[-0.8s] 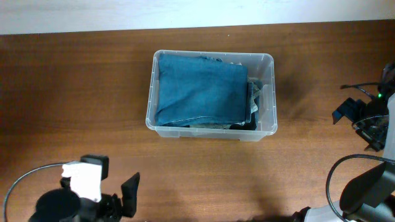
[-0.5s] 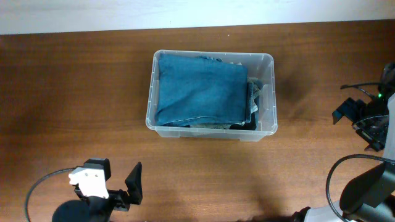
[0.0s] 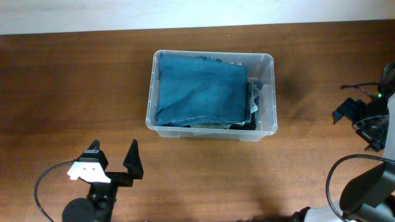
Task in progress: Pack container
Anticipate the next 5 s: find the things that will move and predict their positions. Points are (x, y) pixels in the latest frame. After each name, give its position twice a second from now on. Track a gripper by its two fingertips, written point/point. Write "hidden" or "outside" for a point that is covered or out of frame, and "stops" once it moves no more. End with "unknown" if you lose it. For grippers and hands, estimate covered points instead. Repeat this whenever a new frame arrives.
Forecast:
robot's left gripper: (98, 143)/(133, 143) (73, 144)/(107, 134) (77, 150)/(108, 137) (75, 155)/(105, 140) stops
robot's right gripper: (337, 124)/(364, 147) (337, 124)/(364, 147) (337, 124)/(364, 147) (337, 124)/(364, 147) (337, 124)/(364, 147) (339, 122)/(366, 146) (332, 122)/(367, 147) (337, 150)/(376, 175) (314, 146)/(347, 163) (276, 144)/(307, 144) (274, 131)/(304, 128)

